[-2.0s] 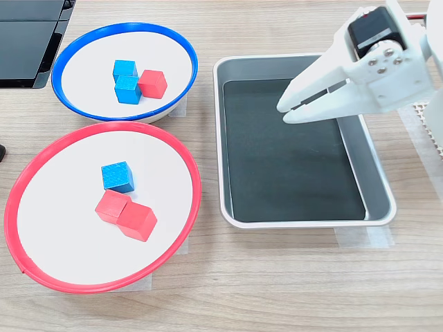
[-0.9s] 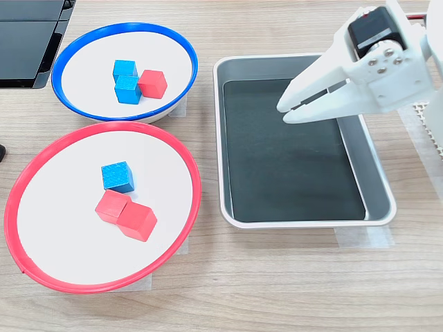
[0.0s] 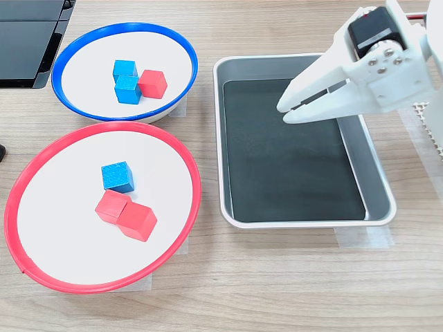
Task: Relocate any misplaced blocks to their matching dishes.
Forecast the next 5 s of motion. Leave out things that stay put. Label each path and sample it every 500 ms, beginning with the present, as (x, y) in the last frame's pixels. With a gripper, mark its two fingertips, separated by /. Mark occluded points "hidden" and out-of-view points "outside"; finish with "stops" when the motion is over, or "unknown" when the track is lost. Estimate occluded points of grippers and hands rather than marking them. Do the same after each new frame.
gripper: (290, 99)/(290, 99) (290, 99)/(290, 99) (290, 101)/(290, 101) (270, 60)/(270, 60) (142, 86)/(136, 84) (122, 128)/(102, 125) (136, 152)/(107, 151) (130, 164)/(101, 165) (124, 169)/(93, 171) (133, 181)/(104, 186) (135, 181)/(115, 185)

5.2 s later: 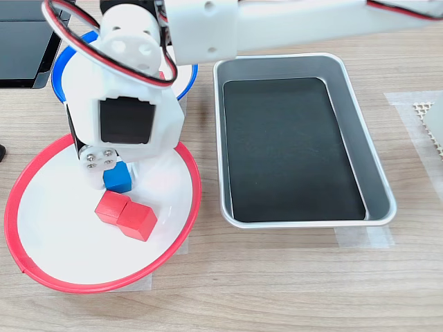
blue cube: (117, 177) (109, 128) (96, 45) (109, 74) (123, 103) stops
gripper: (132, 180)/(120, 183) (124, 162)/(123, 162) (105, 59)/(104, 59) (128, 83)/(127, 83) (134, 97)/(116, 102) (158, 62)/(142, 70) (135, 34)/(124, 50) (155, 52)/(148, 69) (162, 70)/(156, 87) (157, 76)/(150, 93) (154, 80)/(148, 95)

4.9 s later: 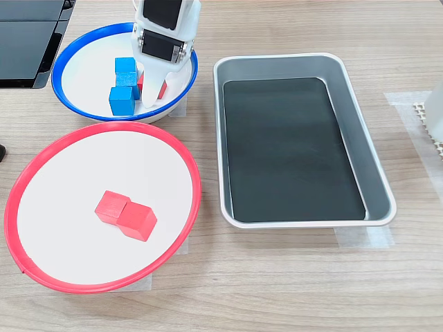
red cube: (152, 84) (152, 82) (146, 77) (117, 64) (90, 118) (85, 168) (87, 187) (89, 198) stops
gripper: (154, 80)/(148, 95) (154, 79)/(153, 82) (156, 81)/(156, 81) (116, 46)/(115, 47) (102, 132)/(101, 133) (99, 174)/(98, 174) (107, 169)/(96, 183) (91, 119)/(78, 130) (177, 50)/(177, 50) (245, 54)/(245, 54) (284, 102)/(284, 102)

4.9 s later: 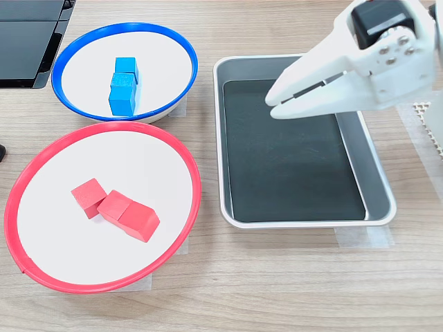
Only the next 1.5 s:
gripper: (280, 96)/(280, 96) (293, 113)/(292, 113) (292, 109)/(292, 109) (292, 109)/(292, 109)

